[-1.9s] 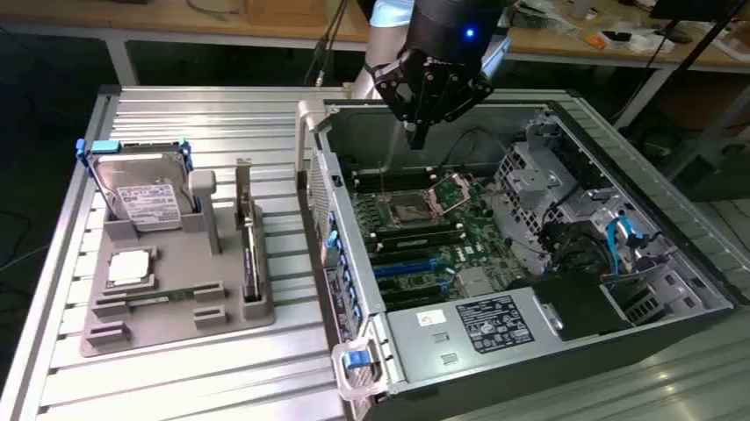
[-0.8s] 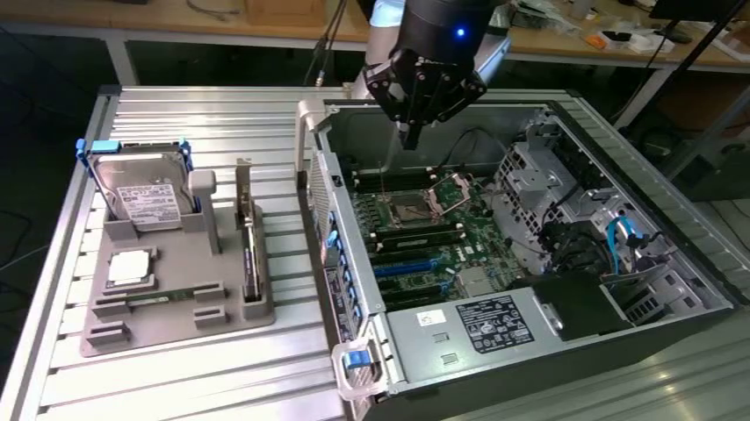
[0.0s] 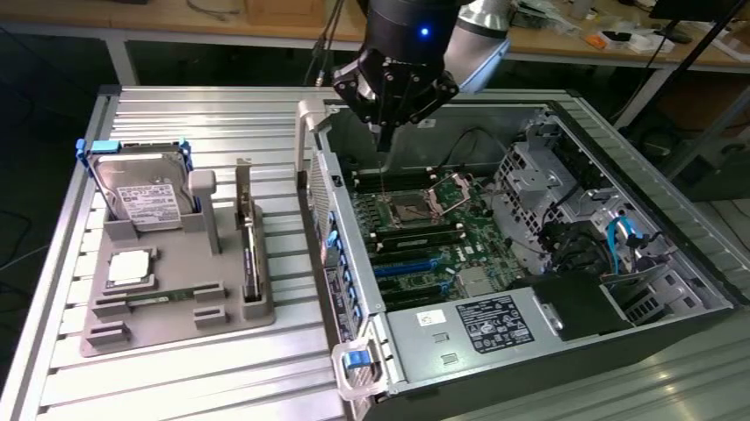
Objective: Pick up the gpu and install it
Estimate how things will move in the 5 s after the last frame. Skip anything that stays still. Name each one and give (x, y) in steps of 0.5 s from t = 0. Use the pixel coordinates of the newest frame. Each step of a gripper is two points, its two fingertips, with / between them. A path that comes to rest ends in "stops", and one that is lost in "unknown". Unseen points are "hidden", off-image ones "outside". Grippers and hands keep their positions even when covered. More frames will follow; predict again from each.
gripper: (381, 141)/(380, 141) (365, 143)/(364, 143) (343, 145)/(342, 145) (322, 147)/(321, 147) (303, 149)/(303, 149) (291, 150)/(290, 150) (281, 152)/(280, 152) (266, 154)/(266, 154) (255, 156)/(255, 156) (244, 158)/(243, 158) (230, 160)/(230, 160)

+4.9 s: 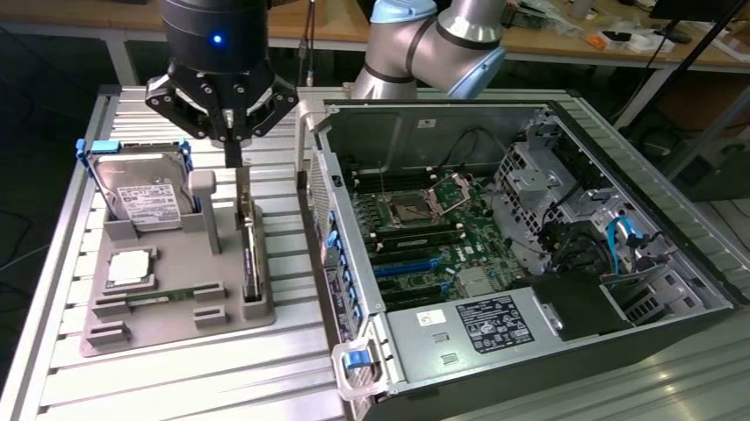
gripper: (233, 159)/(232, 159) (228, 160)/(228, 160) (228, 160)/(228, 160) (228, 160)/(228, 160) (235, 160)/(221, 161) (250, 157)/(205, 161) (257, 160)/(198, 165) (257, 169)/(200, 174) (258, 175)/(202, 180) (259, 181)/(203, 187) (259, 191)/(206, 196)

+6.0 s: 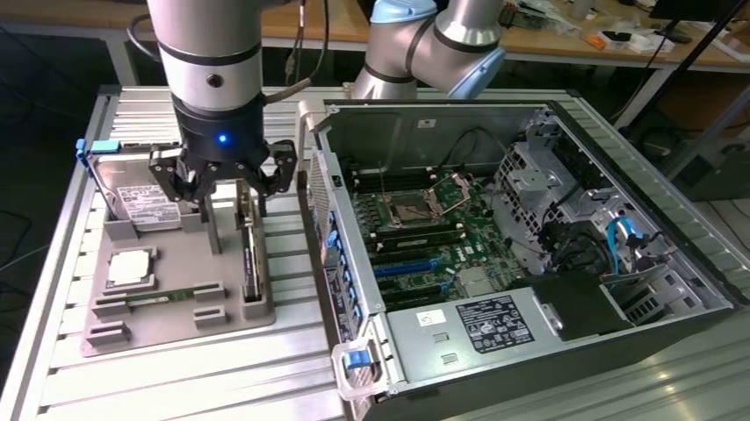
gripper: (261, 207)/(210, 213) (262, 214)/(212, 220) (262, 220)/(213, 226) (263, 225)/(215, 231) (263, 230)/(216, 236) (263, 233)/(216, 239) (264, 235)/(217, 241) (268, 235)/(221, 241) (271, 236)/(224, 242) stops

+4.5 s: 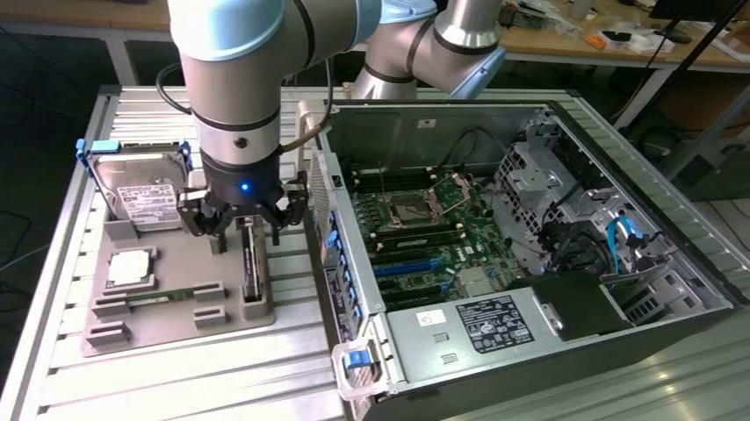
gripper: (275, 235)/(229, 242) (275, 235)/(229, 242) (270, 237)/(235, 242) (267, 238)/(238, 242) (261, 239)/(243, 242) (260, 239)/(244, 242) (260, 239)/(244, 242) (260, 238)/(244, 240) (260, 236)/(244, 238) (259, 232)/(243, 234) (259, 228)/(243, 230)

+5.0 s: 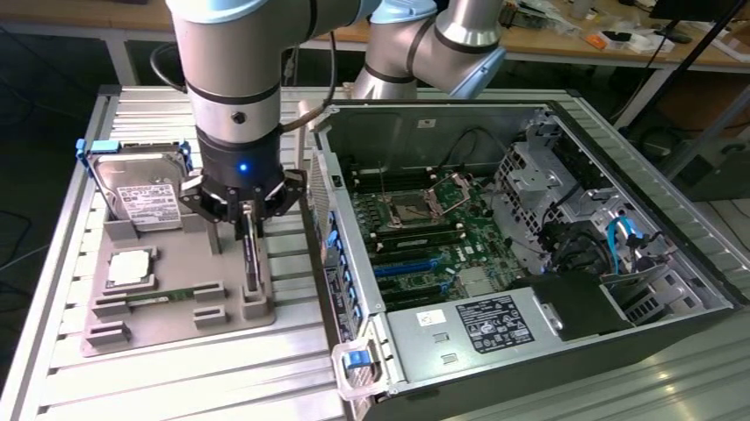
slim graphics card: (248, 229) (248, 228) (248, 225) (248, 220) (248, 215) (248, 210) (247, 205) (247, 199) (247, 195) (247, 191) (247, 188)
gripper: (259, 228)/(243, 230) (259, 225)/(242, 228) (259, 221)/(242, 223) (258, 216)/(241, 218) (258, 211)/(240, 213) (257, 207)/(240, 209) (257, 200)/(239, 202) (257, 194)/(238, 196) (256, 189)/(238, 191) (256, 186)/(237, 188) (256, 182)/(237, 183)

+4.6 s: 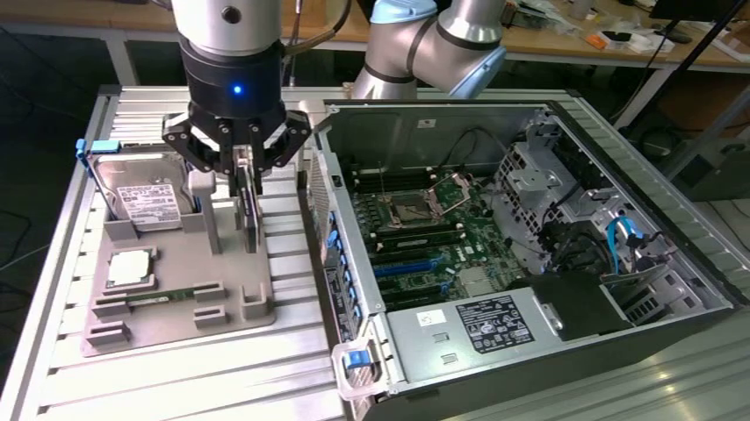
slim graphics card: (247, 191) (247, 187) (247, 178) (247, 165) (247, 150) (247, 134) (247, 119) (261, 116) (279, 115) (297, 115) (314, 115)
gripper: (256, 185)/(237, 187) (256, 180)/(237, 182) (256, 172)/(236, 173) (256, 159)/(236, 160) (256, 143)/(235, 144) (256, 126)/(234, 127) (256, 111)/(233, 112) (257, 108)/(234, 109) (271, 108)/(249, 109) (302, 107)/(280, 108) (324, 106)/(304, 107)

